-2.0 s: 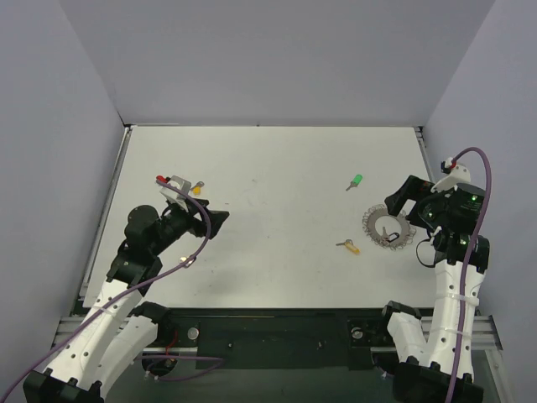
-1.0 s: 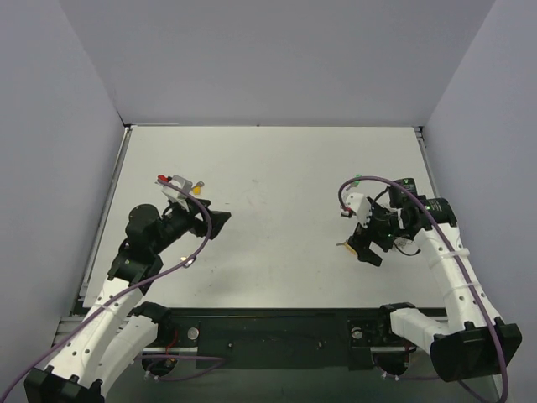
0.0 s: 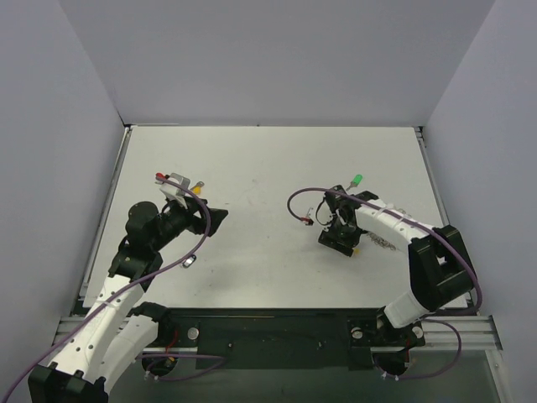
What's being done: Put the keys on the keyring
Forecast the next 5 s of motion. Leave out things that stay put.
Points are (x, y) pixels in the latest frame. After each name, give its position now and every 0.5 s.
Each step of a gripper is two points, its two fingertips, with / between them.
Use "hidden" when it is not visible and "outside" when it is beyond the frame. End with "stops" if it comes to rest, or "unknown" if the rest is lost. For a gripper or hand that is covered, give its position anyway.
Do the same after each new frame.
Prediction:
key with long yellow tag: (349, 247) (349, 247) (351, 246) (348, 247) (338, 253) (335, 259) (334, 259) (334, 259) (333, 261) (327, 267) (321, 272)
robot's left gripper: (206, 201)/(226, 210) (206, 201)/(226, 210) (208, 202)/(227, 211) (237, 216)/(250, 225) (292, 260)/(298, 278) (315, 259)/(320, 273) (325, 255)/(330, 266) (328, 255)/(331, 261) (329, 257)/(329, 257) (320, 263)/(320, 263) (315, 268)/(315, 268)
robot's right gripper: (347, 254)/(353, 238) (350, 252)/(354, 242) (354, 250)/(355, 248) (351, 246)/(352, 244) (340, 256)/(341, 254) (337, 261)/(337, 259) (336, 262)/(336, 260) (336, 262)/(336, 260) (336, 262)/(336, 260) (333, 263)/(333, 261) (332, 276)/(329, 259)

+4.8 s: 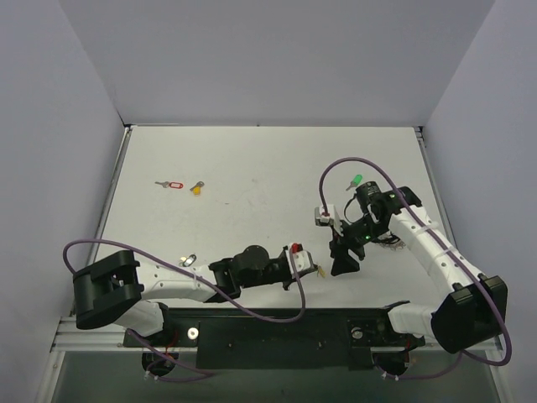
robot's left gripper: (317, 268)/(317, 268) (318, 270)/(318, 270) (317, 269)/(317, 269) (317, 267)/(317, 267) (317, 267)/(317, 267) (317, 268)/(317, 268) (318, 267)/(318, 267) (318, 265)/(318, 265) (318, 264)/(318, 264) (318, 263)/(318, 263) (310, 257)/(315, 268)
robot's right gripper: (332, 274)/(331, 258) (329, 278)/(325, 266) (326, 277)/(323, 269) (325, 275)/(322, 267) (324, 274)/(321, 267) (324, 274)/(321, 267) (322, 271)/(320, 264) stops

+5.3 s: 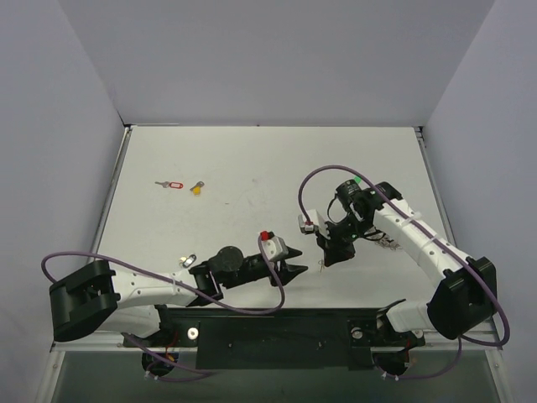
key with long yellow tag: (321, 265) (323, 267) (324, 266) (324, 267) (324, 267) (316, 259) (311, 247) stops
robot's left gripper: (302, 253)/(308, 267) (314, 254)/(317, 262) (321, 257)/(323, 262) (324, 260)/(324, 262) (325, 262)/(325, 262) (303, 253)/(303, 253) (308, 241)/(308, 241) stops
robot's right gripper: (326, 266)/(325, 264) (329, 265)/(328, 263) (329, 265)/(328, 263) (329, 264)/(329, 262) (330, 266)/(329, 264) (331, 258)/(330, 242) (318, 236)/(316, 226) (316, 240)/(315, 236) (315, 245)/(314, 241) stops

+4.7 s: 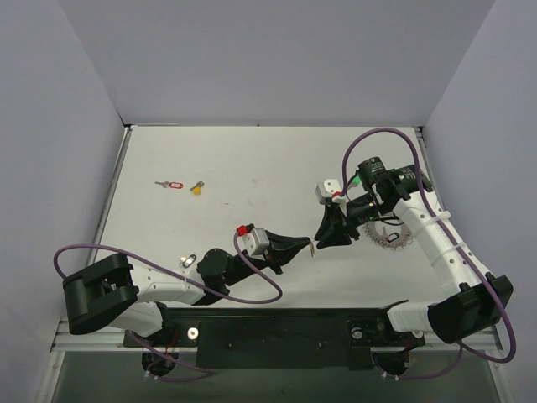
key with long yellow tag: (312, 249) (311, 248) (311, 250) (311, 251) (315, 251) (322, 253) (326, 255) (326, 255) (326, 255) (326, 255) hidden
robot's left gripper: (309, 240)/(309, 240) (310, 240)/(310, 240) (310, 240)/(310, 240) (310, 241)/(310, 241) (303, 231)/(309, 243) (300, 237)/(306, 251) (316, 248)/(319, 257) (324, 243)/(326, 250) (325, 245)/(327, 249) (328, 246)/(329, 248) (329, 248)/(329, 249)
robot's right gripper: (317, 246)/(315, 240) (314, 247)/(312, 241) (313, 247)/(312, 244) (314, 247)/(313, 244) (317, 247)/(316, 245) (330, 252)/(329, 250) stops

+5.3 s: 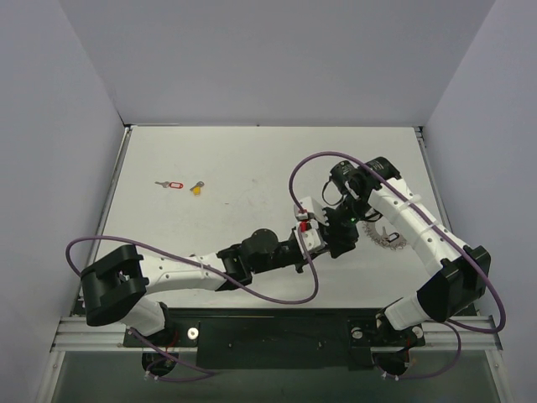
key with long yellow tag: hidden (312, 239) (314, 240) (315, 240) (318, 244) (322, 248) (325, 252) stops
robot's left gripper: (329, 248)/(329, 248) (309, 233)/(309, 233) (312, 232)/(312, 232) (313, 232)/(313, 232) (313, 231)/(313, 231) (299, 220)/(308, 234) (310, 241)/(315, 253) (322, 246)/(325, 254) (325, 246)/(328, 252) stops
robot's right gripper: (333, 256)/(331, 248) (333, 236)/(332, 223) (319, 232)/(317, 225) (316, 234)/(315, 229) (314, 234)/(314, 232) (319, 240)/(318, 238) (329, 248)/(329, 246) stops

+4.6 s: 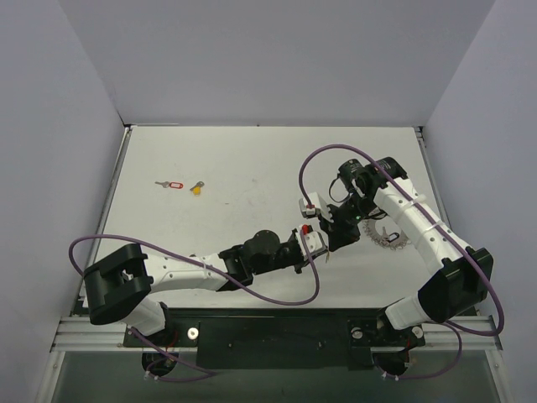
key with long yellow tag: (328, 254) (326, 254) (325, 253) (322, 250) (320, 247) (319, 247) (319, 245) (319, 245) (321, 242) (350, 259) (362, 264)
robot's left gripper: (327, 249)/(327, 250) (326, 247)/(327, 250) (327, 249)/(327, 249) (318, 246)/(318, 246) (319, 241)/(319, 241) (319, 241)/(319, 241) (317, 239)/(317, 239) (317, 239)/(317, 239) (309, 234)/(316, 245) (270, 225)/(283, 242) (246, 231)/(259, 252)
robot's right gripper: (330, 251)/(330, 249) (330, 251)/(330, 249) (331, 252)/(329, 248) (332, 252)/(329, 241) (321, 242)/(318, 233) (321, 239)/(318, 231) (322, 239)/(319, 232) (319, 240)/(318, 237) (323, 237)/(322, 235) (354, 259)/(354, 257) (377, 266)/(378, 265)

